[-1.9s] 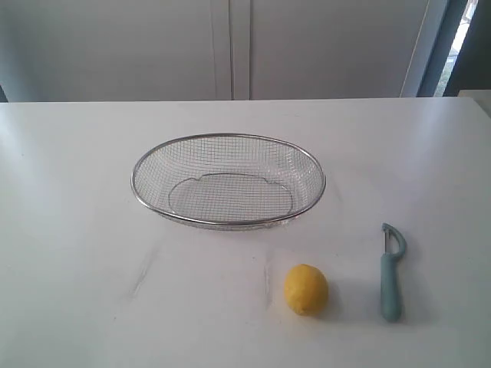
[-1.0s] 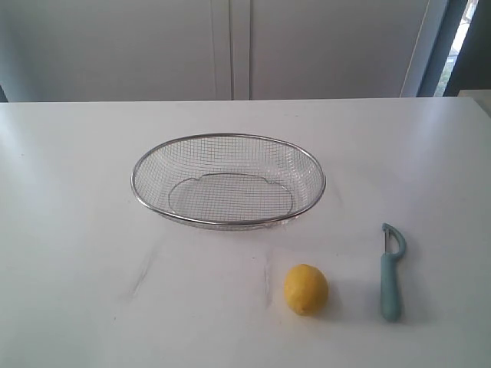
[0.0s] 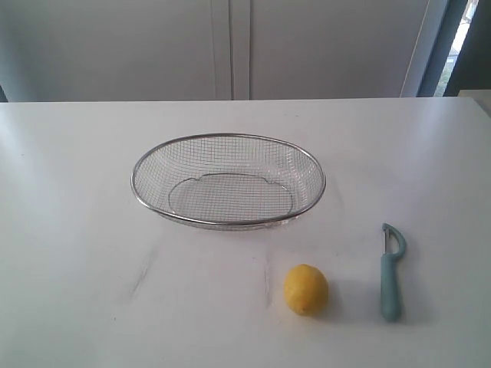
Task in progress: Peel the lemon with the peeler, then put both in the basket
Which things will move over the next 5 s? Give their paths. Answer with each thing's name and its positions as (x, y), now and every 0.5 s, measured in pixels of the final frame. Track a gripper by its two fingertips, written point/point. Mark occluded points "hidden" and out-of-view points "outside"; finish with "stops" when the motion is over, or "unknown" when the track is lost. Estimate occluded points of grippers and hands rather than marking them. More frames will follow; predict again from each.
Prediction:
robot's right gripper: outside outside outside (488, 256)/(488, 256) (438, 267)/(438, 267) (398, 262)/(398, 262) (396, 271)/(396, 271) (379, 269)/(403, 275) (377, 270)/(401, 277) (377, 277)/(401, 284) (377, 279)/(401, 285)

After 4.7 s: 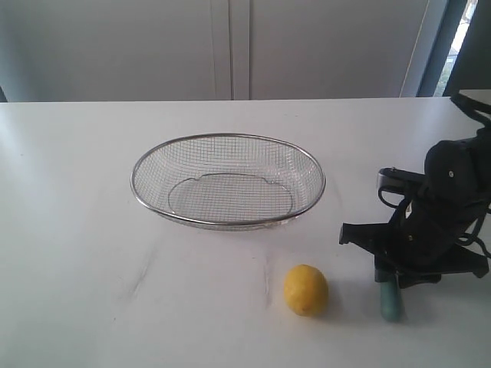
teal peeler: (392, 273) (392, 272) (395, 269) (408, 255) (421, 242) (446, 240) (470, 245) (472, 242) (472, 243) (472, 242) (471, 237)
robot's right gripper: (377, 278)/(401, 284) (377, 280)/(400, 286) (379, 274)/(399, 279) (388, 266)/(408, 271) (398, 248)/(420, 252) (437, 259)/(459, 259) (461, 256)/(482, 258) (461, 253)/(482, 255) (461, 255)/(482, 257) (461, 255)/(482, 257) (460, 248)/(481, 250)

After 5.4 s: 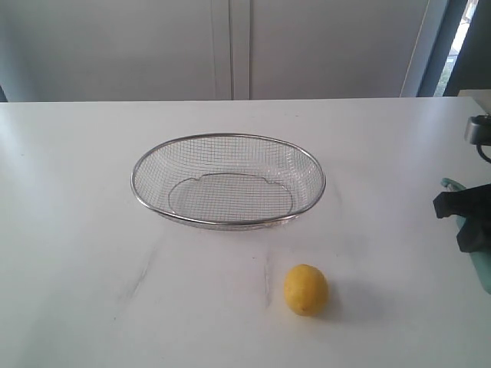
robot's left gripper: outside outside outside outside outside/(3, 279) (109, 260)/(111, 261) (187, 262)/(189, 264) (249, 268)/(252, 270) (261, 268)/(264, 269) (265, 269)/(268, 270) (293, 261)/(337, 273)

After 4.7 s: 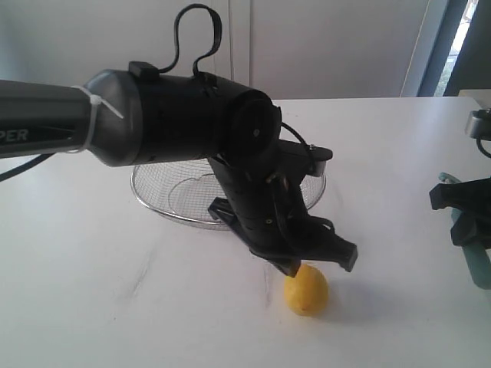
yellow lemon: (306, 290) (307, 292) (307, 293) (299, 295) (284, 284) (273, 229) (255, 175) (239, 127) (220, 112) (197, 117) (198, 123)
teal peeler: (466, 231) (464, 230) (462, 230) (461, 230) (461, 230) (461, 230) (461, 231) (451, 230) (395, 213) (317, 204) (261, 203)
robot's left gripper: (292, 269)/(296, 270) (284, 268)/(344, 285) (287, 282)/(347, 298) (289, 290)/(342, 306) (273, 279)/(319, 303) (268, 229)/(315, 252) (256, 177)/(294, 187) (248, 127)/(272, 130) (241, 115)/(253, 115) (216, 120)/(224, 119) (214, 128)/(222, 129)
robot's right gripper: (453, 241)/(474, 245) (453, 242)/(474, 245) (447, 240)/(468, 244) (447, 240)/(467, 244) (447, 240)/(467, 244) (447, 240)/(467, 244) (447, 240)/(467, 244) (443, 244)/(464, 248) (390, 220)/(408, 223) (300, 215)/(317, 217) (245, 209)/(262, 213)

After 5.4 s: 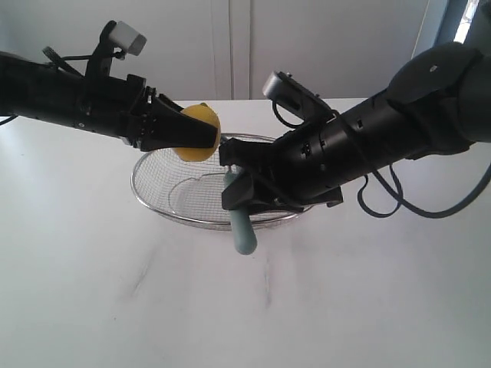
teal peeler: (239, 195) (239, 173) (242, 171) (242, 174) (235, 180) (232, 165) (238, 130) (241, 160) (236, 184) (222, 179) (220, 156)
robot's left gripper: (217, 136)/(220, 138) (217, 136)/(219, 139) (216, 137)/(219, 139) (218, 130)/(217, 148) (218, 125)/(216, 151) (218, 125)/(216, 151) (218, 124)/(217, 151) (213, 122)/(217, 146) stops
robot's right gripper: (224, 202)/(241, 207) (225, 181)/(242, 187) (231, 153)/(248, 159) (229, 183)/(246, 188) (223, 193)/(239, 199) (216, 179)/(233, 188) (224, 137)/(240, 147) (227, 166)/(244, 174) (223, 191)/(239, 199) (207, 190)/(222, 201) (208, 162)/(223, 174)

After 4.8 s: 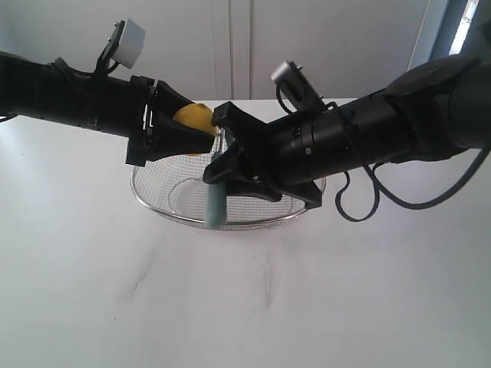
teal peeler: (219, 168) (222, 138) (230, 165) (238, 192) (242, 165) (246, 138) (257, 132) (286, 118) (287, 146) (292, 143) (298, 133)
robot's right gripper: (205, 178)/(220, 189) (209, 144)/(224, 156) (219, 165)/(236, 174) (223, 199)/(240, 207) (219, 170)/(235, 180) (230, 132)/(247, 141) (242, 142)/(260, 148) (272, 134)/(290, 136) (274, 160)/(292, 161) (283, 160)/(301, 159) (291, 145)/(308, 141)

